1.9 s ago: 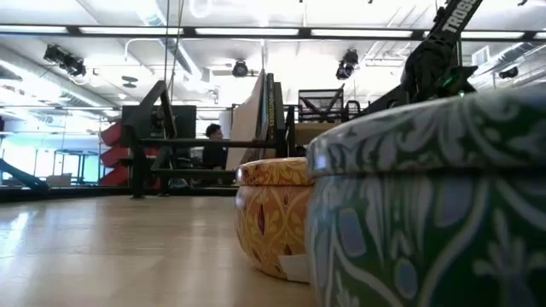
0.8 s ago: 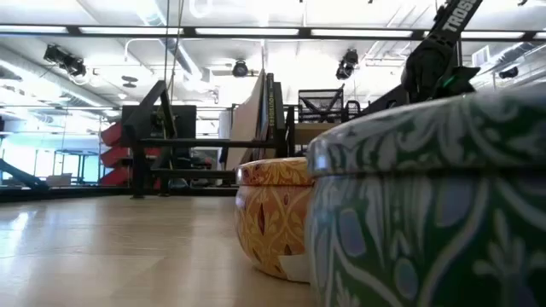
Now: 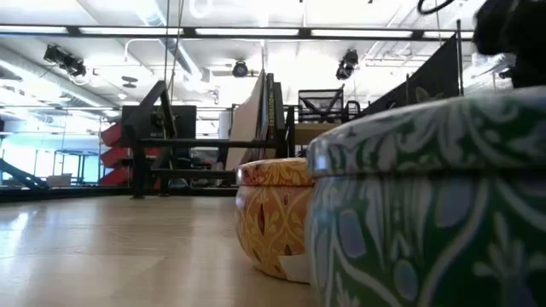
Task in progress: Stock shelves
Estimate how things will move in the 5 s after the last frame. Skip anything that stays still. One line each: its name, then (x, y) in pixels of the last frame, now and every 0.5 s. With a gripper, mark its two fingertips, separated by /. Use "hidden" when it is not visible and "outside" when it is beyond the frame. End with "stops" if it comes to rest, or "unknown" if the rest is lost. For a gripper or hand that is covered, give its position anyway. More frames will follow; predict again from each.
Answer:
orange patterned tin: (322, 220) (322, 220) (322, 220) (326, 217) (356, 162) hidden hidden hidden hidden hidden hidden
green patterned tin: (503, 235) (503, 235) (503, 235) (525, 235) stops
left gripper: outside (30, 162)/(222, 167) (192, 293)/(237, 205) (322, 252)/(331, 200) (365, 174)/(349, 155) (396, 161)/(369, 157) (412, 174)/(381, 173) (418, 166)/(381, 165) (420, 84)/(375, 86) outside outside
right gripper: outside outside outside outside outside outside outside outside outside (397, 175)/(439, 175) (365, 187)/(406, 187)

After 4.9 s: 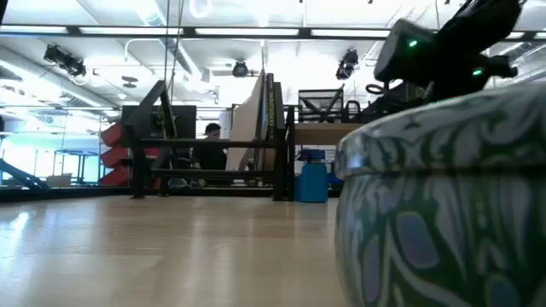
green patterned tin: (525, 235) (525, 235) (525, 235) (525, 235) (525, 235) (543, 227) (533, 227) (413, 210) (334, 196) (368, 194) (369, 194)
left gripper: outside outside outside outside outside (411, 193)/(386, 191) (334, 200)/(319, 191) (323, 183)/(291, 168) (330, 152)/(286, 135) (352, 46)/(306, 47) outside
right gripper: (367, 188)/(408, 188) (358, 183)/(397, 183) (346, 188)/(381, 188) (375, 155)/(409, 158) outside outside outside outside outside (406, 96)/(431, 102) (375, 110)/(394, 122)

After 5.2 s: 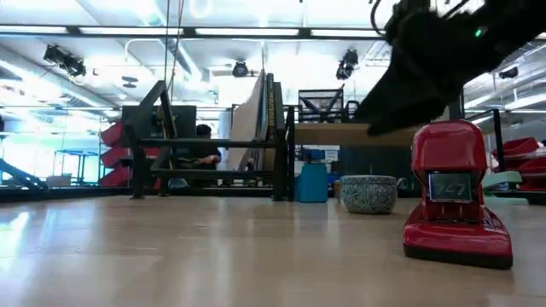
green patterned tin: (369, 194) (369, 194) (403, 181) (444, 179) (398, 190) (398, 190) (398, 190) (392, 190) (382, 190) stops
red stapler: (455, 196) (453, 203) (453, 196) (453, 196) (453, 196) (453, 196) (453, 196) (453, 196) (453, 196) (470, 191) (488, 186)
right gripper: (354, 119)/(369, 135) (344, 197)/(394, 194) (386, 193)/(427, 193) (427, 188)/(465, 188) (374, 196)/(415, 196) (375, 181)/(411, 183) (384, 189)/(415, 189) (400, 176)/(426, 177) (418, 141)/(439, 145) outside outside

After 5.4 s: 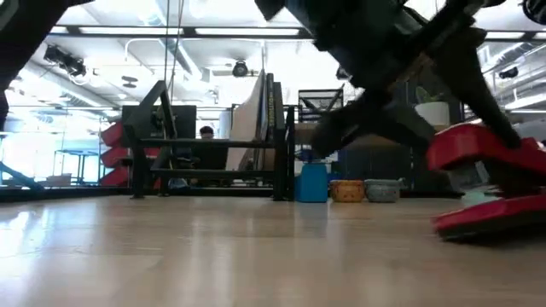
red stapler: (502, 182) (455, 142) (464, 171) (469, 180) (473, 186) (473, 186) (475, 186) (482, 186) (489, 187) (491, 187) (477, 187)
left gripper: (517, 147)/(456, 157) (467, 135)/(444, 142) (468, 159)/(448, 167) (486, 92)/(468, 122) (538, 31)/(497, 65) (450, 78)/(421, 91) (406, 112)/(385, 113) (428, 126)/(410, 126) (449, 140)/(434, 139) (440, 104)/(428, 103) (436, 92)/(426, 91)
right gripper: outside outside outside outside outside outside outside outside (514, 166)/(542, 169) (524, 200)/(544, 194) (512, 185)/(539, 185)

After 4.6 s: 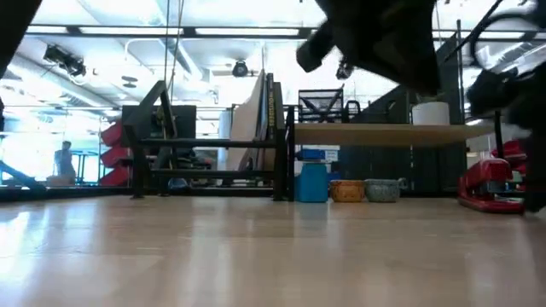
red stapler: (491, 187) (473, 187) (467, 186) (460, 186) stops
left gripper: (437, 94)/(426, 93) (436, 91)/(426, 90) (439, 90)/(428, 89) (442, 88)/(430, 88) (444, 87)/(432, 87) outside outside (240, 59)/(224, 55) (256, 70)/(236, 69) (267, 88)/(246, 90) (269, 103)/(249, 103)
right gripper: (527, 209)/(544, 200) (508, 179)/(537, 181) (492, 187)/(524, 190) (477, 195)/(511, 199) (467, 200)/(503, 205) outside outside outside outside outside outside

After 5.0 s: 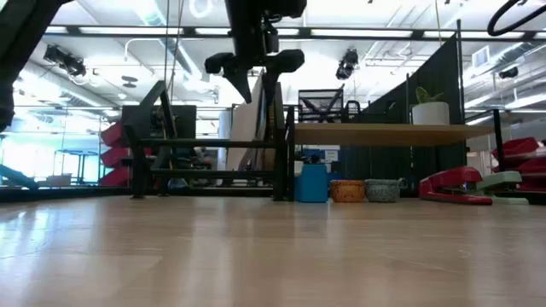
gray softcover book: (254, 125) (254, 125) (258, 125) (262, 85) (267, 46) (293, 13) (231, 43) (153, 136) (127, 185) (121, 206) (124, 222)
left gripper: (269, 103)/(249, 103) (267, 107)/(258, 109) (264, 114)/(258, 114) (264, 79)/(259, 79) (264, 44)/(260, 44) outside (145, 12)/(136, 17) (116, 95)/(107, 101) (97, 145)/(68, 173) (78, 144)/(30, 188) outside

